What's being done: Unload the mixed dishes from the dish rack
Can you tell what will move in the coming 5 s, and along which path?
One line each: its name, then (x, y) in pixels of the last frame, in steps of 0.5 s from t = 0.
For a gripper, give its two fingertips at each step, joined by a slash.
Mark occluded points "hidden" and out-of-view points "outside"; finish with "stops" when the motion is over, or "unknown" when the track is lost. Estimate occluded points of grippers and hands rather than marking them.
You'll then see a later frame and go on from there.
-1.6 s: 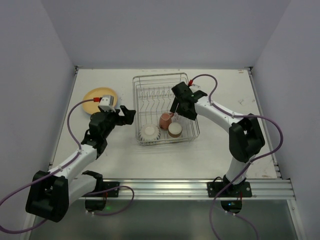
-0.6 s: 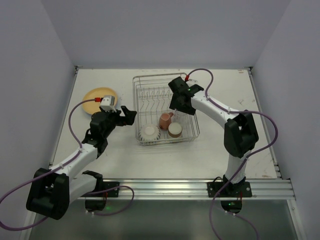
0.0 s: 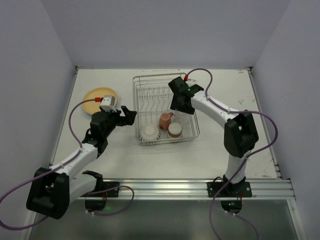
clear glass tumbler: (180, 117) (179, 111) (177, 106) (176, 105) (174, 107) (168, 111) (165, 112) (161, 111) (156, 110) (143, 109) (111, 110)
robot's left gripper: (122, 111)/(136, 112) (122, 111)/(136, 112) (124, 111)/(137, 112) (136, 106)/(143, 109) (149, 117)/(150, 116) (157, 117)/(156, 117) (157, 113)/(157, 114) (155, 113)/(155, 113) (152, 114)/(152, 114) (144, 108)/(144, 108) (110, 107)/(110, 107)
robot's right gripper: (176, 109)/(188, 112) (175, 105)/(187, 108) (174, 95)/(186, 99) (177, 102)/(188, 104) (176, 103)/(184, 103) (172, 106)/(179, 105) (167, 108)/(174, 107) (165, 107)/(170, 104) (163, 109)/(169, 104) (175, 110)/(184, 105) (178, 108)/(189, 104)

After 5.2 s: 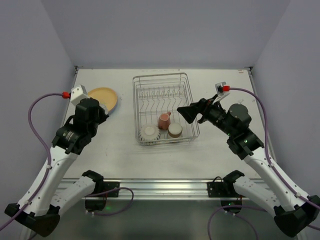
clear glass tumbler: (101, 112) hidden (80, 119) stops
robot's left gripper: (102, 109)/(102, 109) (93, 118)/(93, 118) (85, 118)/(85, 118) (85, 114)/(85, 114) (81, 115)/(87, 109) (78, 111)/(89, 99) (75, 105)/(89, 92) (76, 111)/(90, 98) (73, 112)/(87, 100) stops
robot's right gripper: (178, 108)/(190, 104) (178, 108)/(190, 106) (175, 110)/(187, 108) (170, 106)/(182, 104) (168, 107)/(180, 105) (164, 110)/(178, 108) (159, 117)/(175, 117) (159, 114)/(176, 119) (155, 115)/(171, 120) stops

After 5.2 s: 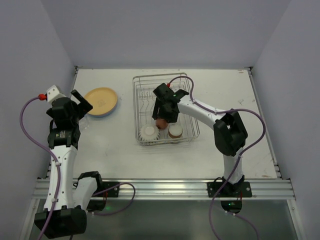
pink mug: (162, 121) (161, 120) (163, 119) (165, 117) (164, 114) (159, 115) (156, 118) (156, 118) (156, 118) (155, 118) (152, 118)
robot's left gripper: (70, 113)/(86, 101) (70, 113)/(86, 101) (75, 112)/(91, 101) (93, 104)/(108, 99) (117, 111)/(124, 112) (137, 118)/(139, 120) (149, 121)/(147, 123) stops
robot's right gripper: (156, 119)/(168, 122) (156, 118)/(167, 120) (158, 117)/(169, 119) (162, 116)/(173, 117) (164, 116)/(172, 116) (160, 118)/(165, 115) (157, 123)/(161, 119) (157, 124)/(161, 119) (157, 125)/(161, 120) (157, 125)/(161, 120) (158, 125)/(165, 117)

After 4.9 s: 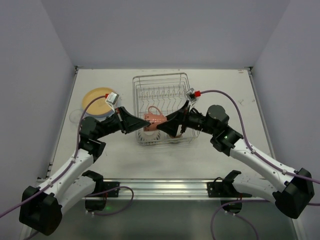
pink mug: (155, 120) (144, 115) (128, 111) (118, 116) (108, 122) (101, 126) (98, 126) (96, 124) stops
robot's left gripper: (149, 122)/(149, 122) (146, 116)/(146, 116) (127, 111)/(127, 111) (112, 118)/(112, 118) (108, 121)/(108, 121) (105, 122)/(105, 122) (103, 121)/(103, 121) (99, 119)/(99, 119) (96, 119)/(103, 114) (95, 118)/(109, 109) (97, 112)/(111, 102)
robot's right gripper: (157, 126)/(164, 118) (161, 122)/(169, 115) (164, 118)/(175, 112) (165, 118)/(175, 113) (164, 119)/(175, 114) (162, 120)/(173, 116) (159, 117)/(171, 112) (160, 119)/(171, 114) (160, 119)/(173, 115) (168, 122)/(184, 120) (170, 130)/(186, 128)

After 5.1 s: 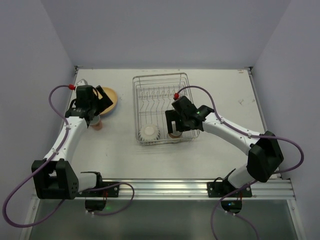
cream cup with brown band: (175, 131) (174, 131) (174, 131) (174, 131) (173, 129) (171, 123) (175, 117) (175, 115) (174, 117) (170, 121) (169, 123)
robot's left gripper: (97, 111)/(111, 101) (101, 109)/(115, 100) (101, 109)/(116, 100) (102, 109)/(116, 101) (106, 107)/(121, 100) (107, 105)/(122, 100) (127, 110)/(139, 109) (143, 111)/(147, 114) (153, 115)/(152, 121) (160, 120)/(159, 124) (162, 122)/(162, 125)
robot's right gripper: (170, 130)/(186, 128) (167, 132)/(184, 129) (166, 133)/(182, 130) (168, 135)/(180, 132) (166, 129)/(179, 127) (165, 121)/(178, 119) (175, 115)/(184, 116) (175, 117)/(180, 115) (175, 121)/(178, 117) (172, 126)/(175, 121) (171, 128)/(174, 123)

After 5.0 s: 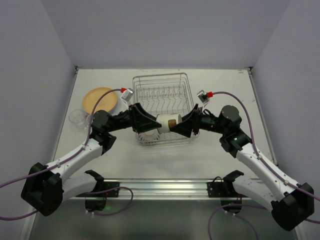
cream cup with brown band: (169, 123) (169, 123) (164, 124) (139, 115) hidden hidden (114, 124) stops
robot's left gripper: (163, 122)/(162, 125) (163, 125)/(163, 125) (159, 124)/(159, 124) (142, 115)/(142, 115) (118, 117)/(118, 117) (113, 117)/(113, 117) (116, 119)/(116, 119) (117, 119)/(119, 118) (112, 118)/(123, 114) (108, 113)/(125, 107) (104, 113)/(119, 105)
robot's right gripper: (171, 128)/(174, 123) (170, 132)/(174, 125) (172, 134)/(177, 127) (173, 135)/(177, 128) (172, 134)/(177, 128) (169, 133)/(175, 128) (168, 133)/(174, 129) (166, 133)/(173, 129) (164, 130)/(172, 127) (155, 126)/(168, 123) (155, 130)/(169, 126)

